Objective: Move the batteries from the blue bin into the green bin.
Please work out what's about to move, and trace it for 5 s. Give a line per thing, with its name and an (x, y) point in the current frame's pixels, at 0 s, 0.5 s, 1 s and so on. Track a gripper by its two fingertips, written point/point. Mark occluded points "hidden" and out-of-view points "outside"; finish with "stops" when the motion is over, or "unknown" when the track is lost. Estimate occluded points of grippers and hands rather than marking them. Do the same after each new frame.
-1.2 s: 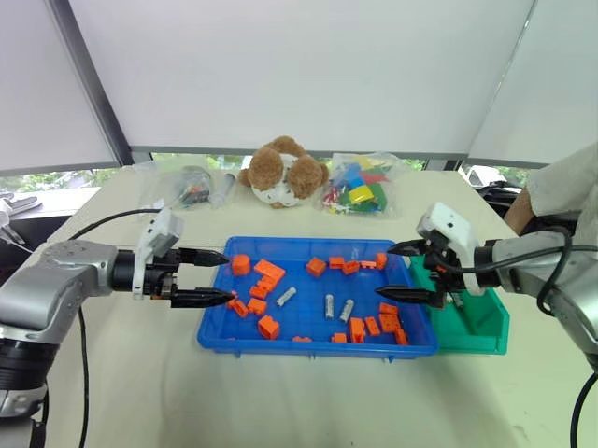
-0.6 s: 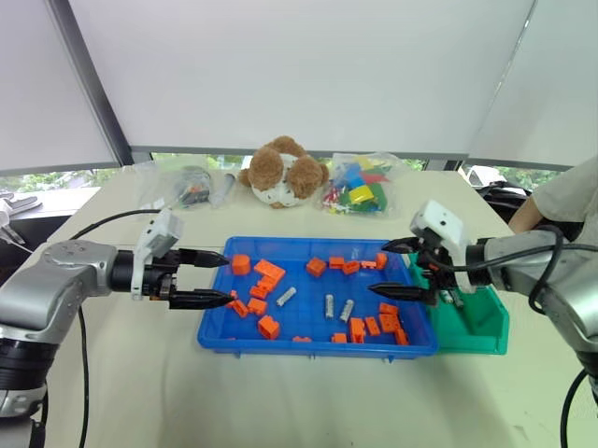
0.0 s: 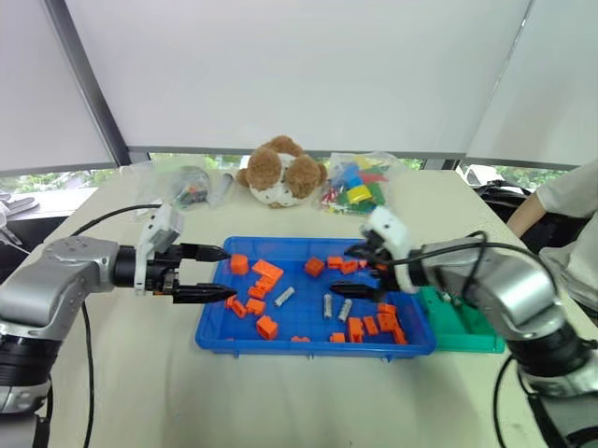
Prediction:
gray battery: (327, 306) (328, 306) hidden hidden hidden hidden (328, 306) (328, 306) (327, 306) (327, 309) (332, 274)
left gripper: (231, 256)/(237, 293) (231, 253)/(238, 290) (229, 251)/(237, 288) (229, 250)/(237, 286) (232, 250)/(240, 286) (237, 250)/(245, 287) (243, 251)/(250, 288) stops
right gripper: (343, 252)/(328, 287) (297, 274)/(281, 305) (281, 277)/(269, 309) (284, 285)/(271, 306) (305, 280)/(290, 298) (337, 267)/(316, 287) (368, 253)/(343, 277) (334, 274)/(317, 304) (323, 282)/(309, 315) (320, 298)/(318, 318) (329, 270)/(336, 281)

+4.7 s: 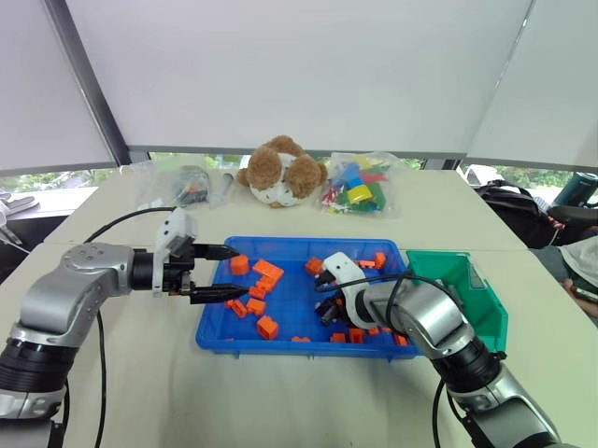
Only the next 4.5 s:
gray battery: (327, 312) (335, 248) (464, 288) hidden hidden hidden hidden hidden hidden hidden
gray battery: hidden (350, 312) (345, 310) (346, 310) (347, 310) (348, 306) (351, 286) (383, 269) (427, 303) (454, 324)
right gripper: (318, 308)/(323, 320) (337, 245)/(344, 256) (450, 273)/(458, 281) (418, 243)/(389, 267) (377, 272)/(357, 303) (352, 290)/(339, 323) (352, 282)/(341, 300) (378, 253)/(366, 270) (410, 250)/(392, 275) (417, 252)/(398, 287)

